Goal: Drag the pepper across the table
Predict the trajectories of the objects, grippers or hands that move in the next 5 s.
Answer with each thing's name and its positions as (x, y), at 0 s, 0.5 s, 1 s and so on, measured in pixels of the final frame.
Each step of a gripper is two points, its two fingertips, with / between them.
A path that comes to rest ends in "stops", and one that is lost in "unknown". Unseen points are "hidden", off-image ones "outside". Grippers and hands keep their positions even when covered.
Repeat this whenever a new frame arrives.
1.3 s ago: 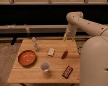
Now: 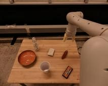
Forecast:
robot gripper: (64, 42)/(73, 41) (64, 42)/(73, 41) (64, 42)/(73, 41) (64, 42)/(73, 41) (65, 43)/(73, 43) (66, 45)/(73, 45) (65, 48)/(73, 48) (65, 50)/(73, 50) (65, 50)/(73, 51) (65, 52)/(71, 52) (66, 52)/(69, 52)

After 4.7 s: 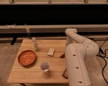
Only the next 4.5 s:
dark red pepper: (64, 55) (65, 57) (66, 56) hidden hidden hidden (58, 49) (57, 48) (55, 47) (54, 45)
robot gripper: (66, 52)/(69, 52) (66, 52)/(68, 52) (66, 51)/(68, 51) (66, 49)/(68, 49) (66, 47)/(68, 47) (64, 47)/(66, 47) (58, 45)/(60, 45) (55, 44)/(57, 44) (54, 42)/(56, 42) (52, 40)/(55, 40)

